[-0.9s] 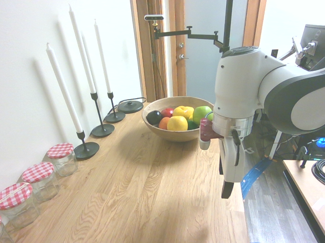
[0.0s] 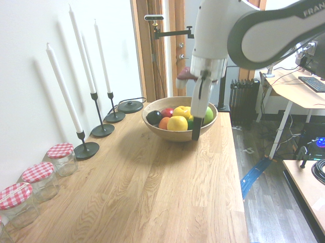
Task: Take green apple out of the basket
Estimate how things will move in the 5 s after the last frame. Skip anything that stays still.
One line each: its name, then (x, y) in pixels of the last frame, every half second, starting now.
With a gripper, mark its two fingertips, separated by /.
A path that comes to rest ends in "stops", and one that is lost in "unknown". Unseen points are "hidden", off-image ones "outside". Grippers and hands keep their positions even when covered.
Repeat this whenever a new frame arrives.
gripper: (199, 121)/(194, 134) (214, 96)/(207, 103) (208, 109)/(200, 116) (202, 110)/(195, 117) (196, 109)/(191, 114) (195, 110)/(194, 111) (195, 108)/(195, 108) (199, 94)/(198, 95) (211, 102)/(207, 105) (215, 107)/(209, 113) (210, 114)/(204, 121)

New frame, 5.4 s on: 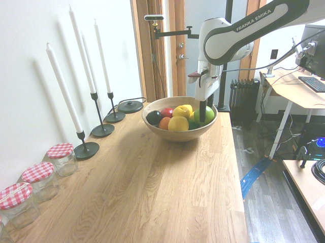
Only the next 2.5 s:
green apple: (204, 116) (188, 122) (173, 129) (160, 145) (155, 167) (155, 176)
gripper: (209, 113)/(202, 120) (203, 103)/(198, 109) (181, 105)/(177, 114) (165, 138)/(160, 151) (158, 159)/(153, 174) (159, 167)/(154, 183)

